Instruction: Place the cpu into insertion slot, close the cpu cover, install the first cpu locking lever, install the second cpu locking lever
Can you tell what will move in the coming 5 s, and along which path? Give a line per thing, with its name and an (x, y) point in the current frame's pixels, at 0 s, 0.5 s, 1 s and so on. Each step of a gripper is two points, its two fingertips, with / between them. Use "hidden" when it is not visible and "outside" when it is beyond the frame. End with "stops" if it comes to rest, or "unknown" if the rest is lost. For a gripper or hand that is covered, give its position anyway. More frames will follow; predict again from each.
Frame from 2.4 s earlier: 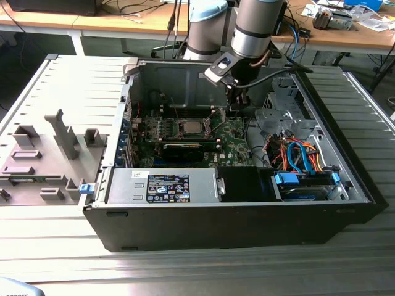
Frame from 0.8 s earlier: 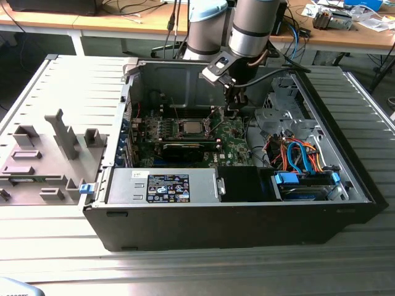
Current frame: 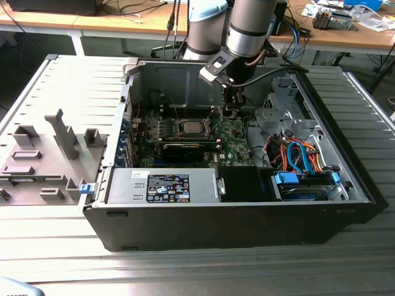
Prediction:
metal CPU socket cover: (214, 120) (214, 119) (213, 119) (212, 119) (211, 119) (210, 119) (209, 118) (206, 119) (204, 119) (198, 122) (192, 127)
gripper: (227, 116)/(227, 116) (226, 116)/(226, 116) (224, 116)/(224, 116) (222, 116)/(222, 116) (221, 116)/(221, 116) (219, 116)/(219, 116) (218, 116)/(218, 116) (216, 116)/(216, 116) (214, 116)/(214, 116) (212, 116)/(212, 116) (210, 116)/(210, 116)

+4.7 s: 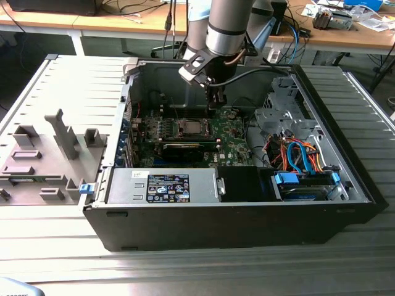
gripper: (211, 116)/(211, 116) (209, 116)/(209, 116) (208, 117)/(208, 116) (208, 117)/(208, 116) (207, 117)/(207, 116) (206, 117)/(206, 117) (205, 117)/(205, 117) (204, 117)/(204, 117) stops

